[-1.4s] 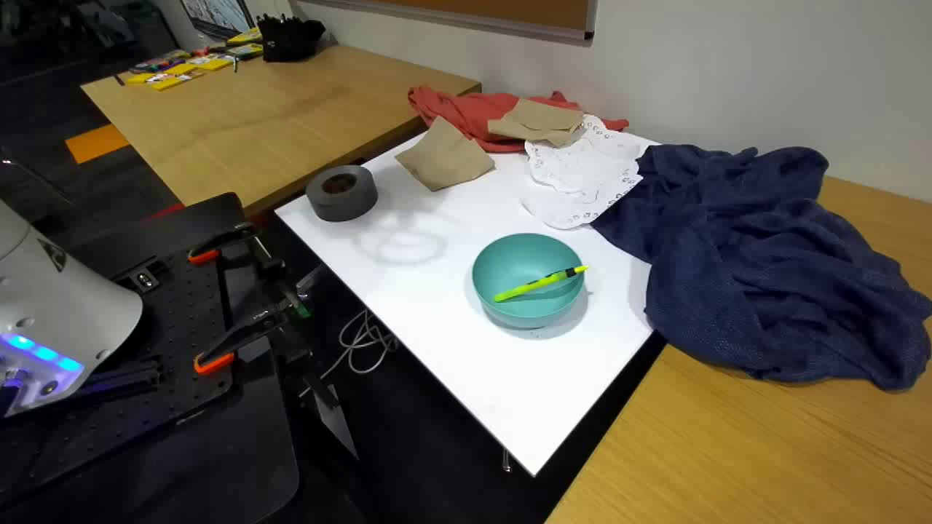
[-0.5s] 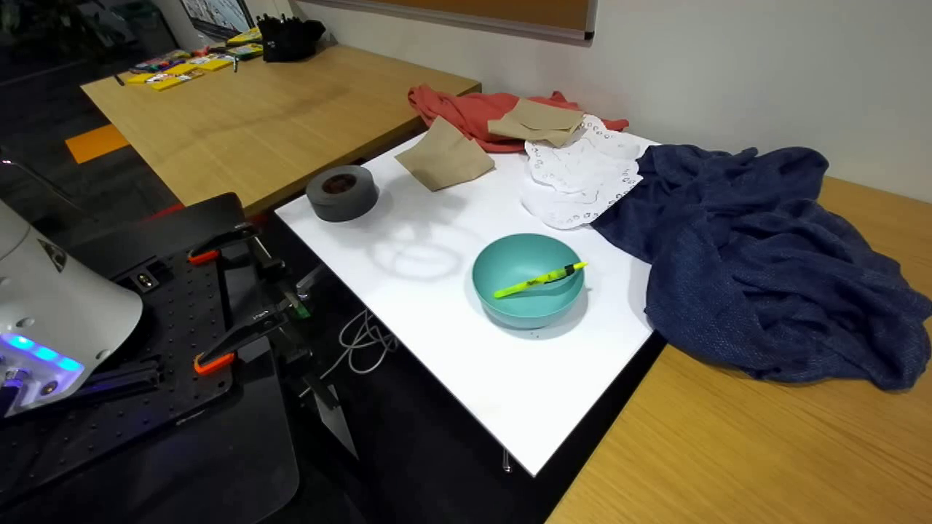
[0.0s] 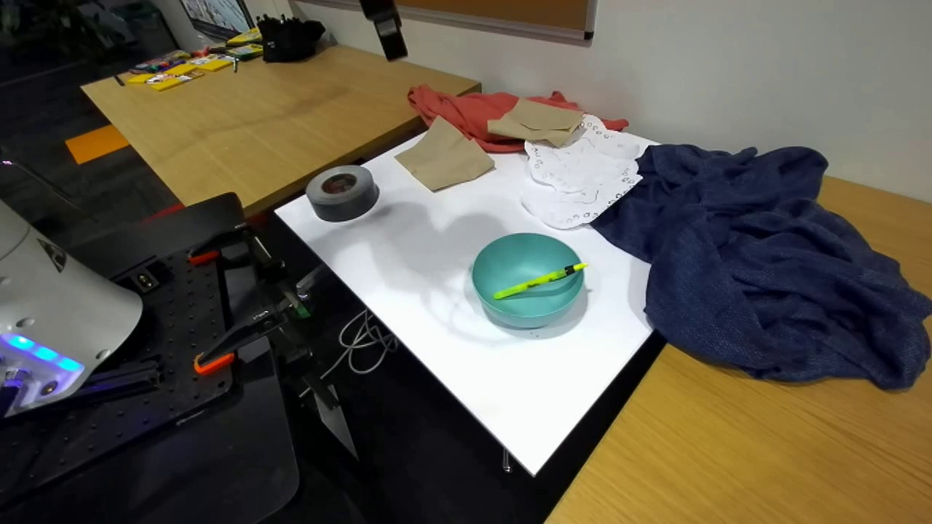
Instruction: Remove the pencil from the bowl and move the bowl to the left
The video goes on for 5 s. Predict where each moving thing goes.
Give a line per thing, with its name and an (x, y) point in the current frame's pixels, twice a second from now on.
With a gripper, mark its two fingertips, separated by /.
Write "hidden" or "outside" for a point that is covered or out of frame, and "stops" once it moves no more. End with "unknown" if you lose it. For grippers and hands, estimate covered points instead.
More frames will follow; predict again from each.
yellow highlighter pen: (540, 281) (540, 281) (540, 281) (540, 281) (540, 281) (540, 281) (540, 281) (542, 280) (549, 274) (543, 216) (537, 159)
gripper: (401, 55)/(395, 28) (446, 164)/(441, 129) (452, 187)/(447, 151) (485, 196)/(477, 159) (509, 249)/(503, 210) (523, 282)/(518, 243) (537, 295)/(532, 263) (543, 288)/(541, 279) (551, 276)/(550, 270) (563, 210)/(561, 205) (542, 157)/(539, 152)

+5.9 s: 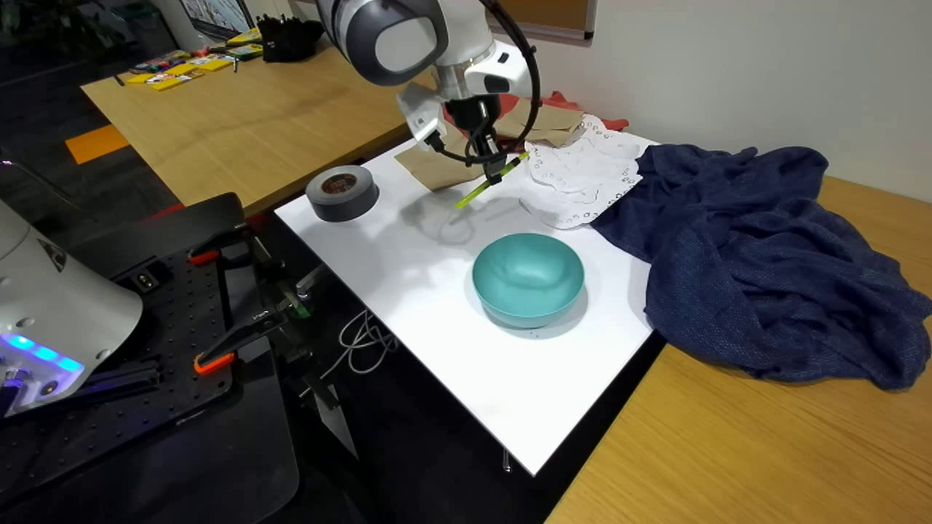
yellow highlighter pen: (492, 180) (514, 231) (516, 234) (517, 233) (517, 233) (517, 233) (517, 233) hidden hidden (517, 233) (517, 233)
teal bowl: (527, 279) (527, 279) (527, 279) (527, 279) (527, 279) (527, 279) (532, 283) (528, 265) (518, 231) (488, 193) (467, 189)
gripper: (496, 181)/(493, 177) (516, 211)/(509, 202) (537, 211)/(518, 188) (543, 222)/(529, 194) (526, 237)/(515, 207) (522, 259)/(514, 230) (525, 256)/(521, 245) (531, 242)/(530, 241) (523, 206)/(522, 205) (477, 163)/(477, 162) (437, 145)/(437, 144)

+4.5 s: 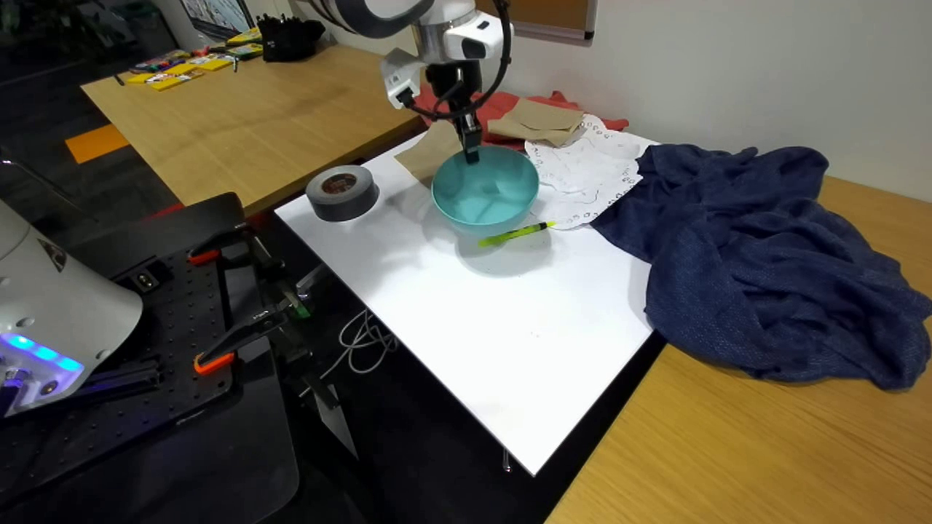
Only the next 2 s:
teal bowl: (485, 191) (465, 189) (446, 186) (444, 201) (446, 202)
gripper: (474, 161)/(473, 160) (436, 145)/(435, 144) (429, 161)/(428, 160) (431, 175)/(426, 170) (448, 157)/(430, 144)

